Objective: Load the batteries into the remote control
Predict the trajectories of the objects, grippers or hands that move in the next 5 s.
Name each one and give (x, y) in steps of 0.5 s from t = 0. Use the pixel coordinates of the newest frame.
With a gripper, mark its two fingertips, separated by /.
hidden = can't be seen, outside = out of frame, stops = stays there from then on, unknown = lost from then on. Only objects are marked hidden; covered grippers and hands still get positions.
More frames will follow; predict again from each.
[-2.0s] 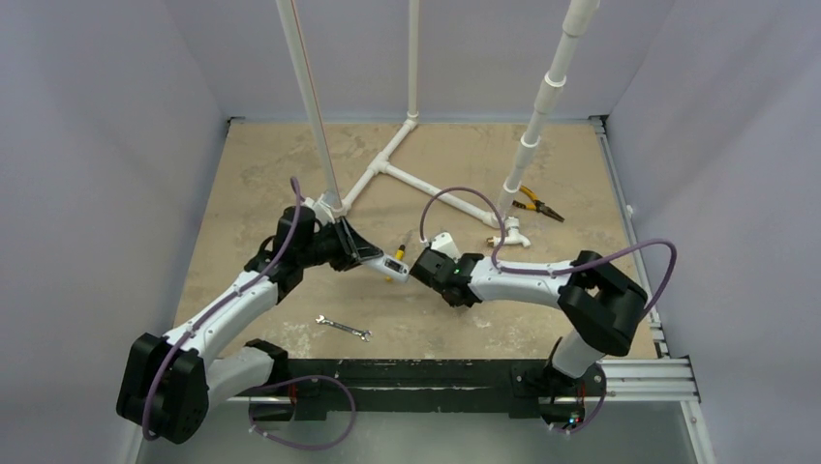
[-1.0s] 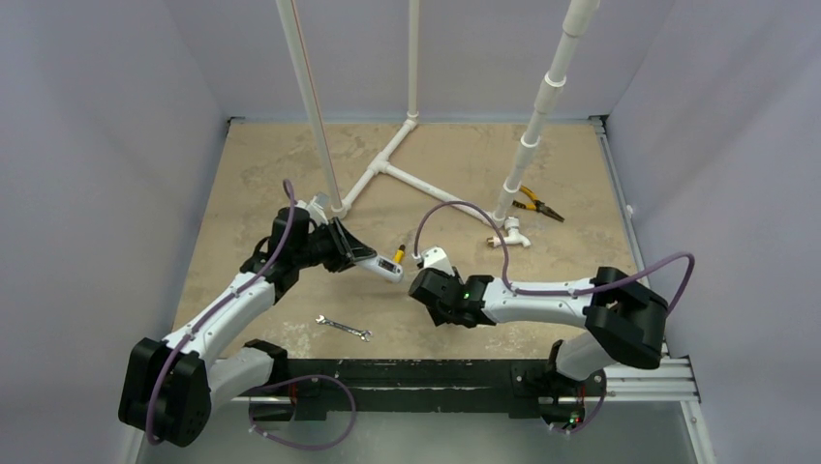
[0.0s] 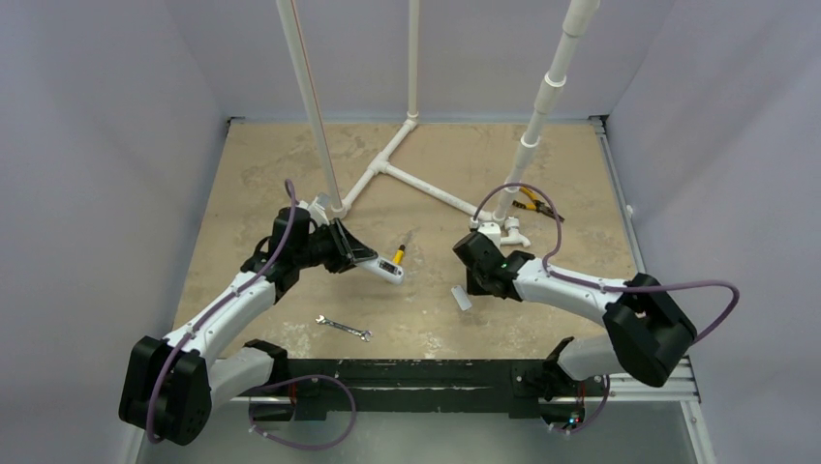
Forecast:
small white battery cover: (462, 297) (462, 299) (458, 307) hidden (460, 309) (458, 306) (448, 298) (443, 299) (444, 301) (444, 301) hidden
robot's right gripper: (474, 284)/(475, 284) (456, 281)/(458, 281) (443, 296)/(445, 295) (444, 314)/(446, 314) (475, 323)/(476, 323) (467, 313)/(469, 313) (461, 288)/(463, 288) (430, 285)/(432, 285) (435, 280)/(441, 278) (436, 300)/(458, 291) (439, 308)/(455, 300)

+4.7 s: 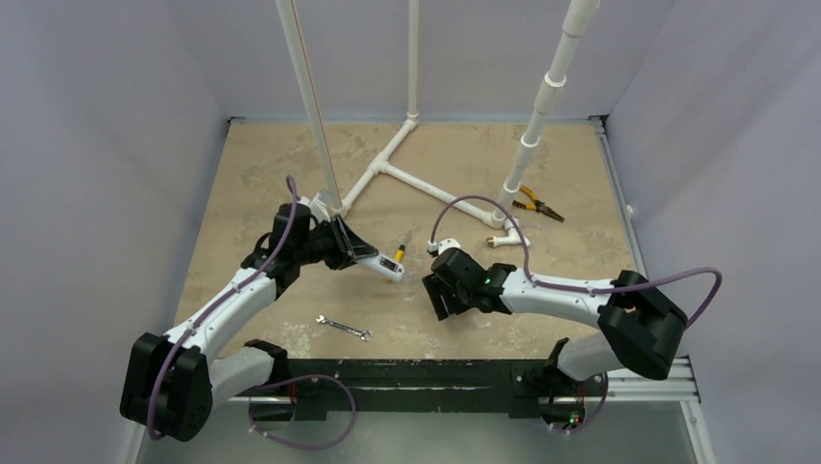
white remote control: (381, 265) (381, 265) (383, 264) (387, 262) (412, 267) (419, 270) stops
small white battery cover: (444, 301) hidden hidden (446, 285) hidden hidden hidden hidden hidden hidden hidden
robot's left gripper: (372, 254)/(376, 251) (372, 254)/(376, 251) (372, 254)/(376, 251) (378, 251)/(382, 248) (411, 258)/(414, 257) stops
robot's right gripper: (436, 310)/(459, 299) (441, 308)/(454, 302) (447, 311)/(456, 307) (450, 293)/(458, 287) (448, 284)/(454, 275) (441, 281)/(447, 273) (433, 280)/(439, 272) stops

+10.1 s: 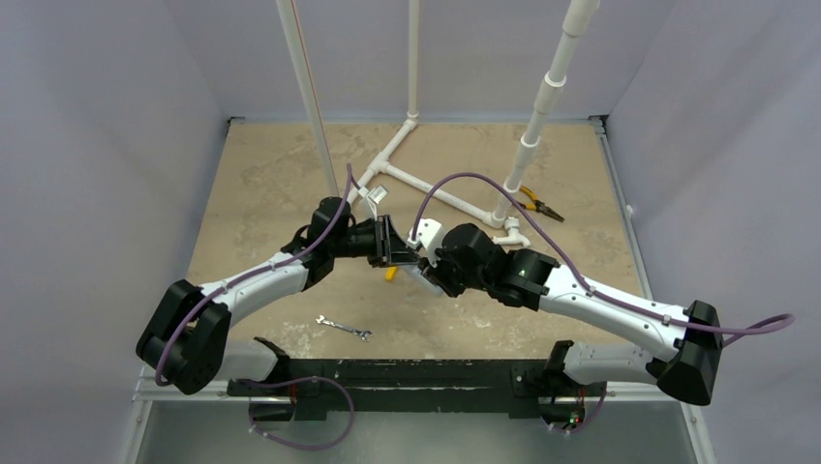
small white battery cover: hidden (484, 292) (484, 292) (483, 291) (478, 291) (467, 289) (460, 284) (458, 276) (458, 276) (458, 276) (453, 283)
robot's left gripper: (418, 260)/(422, 259) (416, 261)/(420, 260) (407, 264)/(411, 263) (407, 265)/(411, 263) (405, 263)/(410, 261) (405, 263)/(410, 261) (404, 263)/(409, 261) stops
robot's right gripper: (432, 278)/(436, 270) (434, 273)/(440, 265) (480, 263)/(496, 261) (494, 289)/(499, 289) (486, 291)/(488, 292) (472, 295)/(474, 296) (459, 291)/(460, 291) (452, 277)/(454, 277) (461, 262)/(462, 262) (463, 267)/(465, 267) (462, 279)/(464, 278)

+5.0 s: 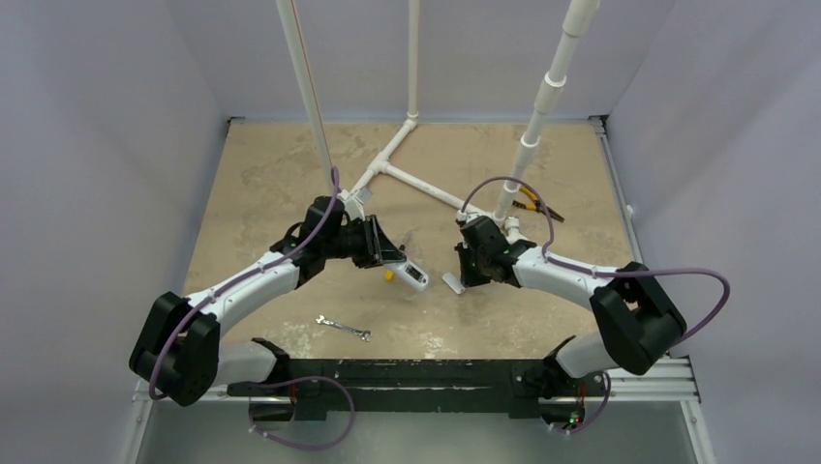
white remote control: (407, 270) (398, 264) (390, 261) (386, 261) (386, 261) (386, 261) (386, 261) (387, 261) (391, 259) (404, 263) (416, 268)
small white battery cover: (453, 283) (450, 282) (449, 282) hidden hidden hidden hidden hidden hidden (446, 263) hidden
robot's left gripper: (400, 259)/(405, 257) (400, 258)/(404, 257) (377, 245)/(381, 243) (377, 249)/(381, 247) (377, 249)/(381, 247) (377, 250)/(382, 247) (377, 250)/(382, 248) (378, 250)/(382, 247) (381, 247)/(385, 245) (400, 255)/(404, 253) (410, 256)/(413, 254)
robot's right gripper: (462, 279)/(464, 279) (459, 273)/(468, 271) (442, 298)/(461, 286) (447, 290)/(461, 281) (447, 292)/(458, 284) (448, 292)/(461, 284) (447, 290)/(457, 284) (450, 290)/(459, 285) (457, 281)/(465, 276) (450, 269)/(457, 261) (438, 284)/(443, 275)

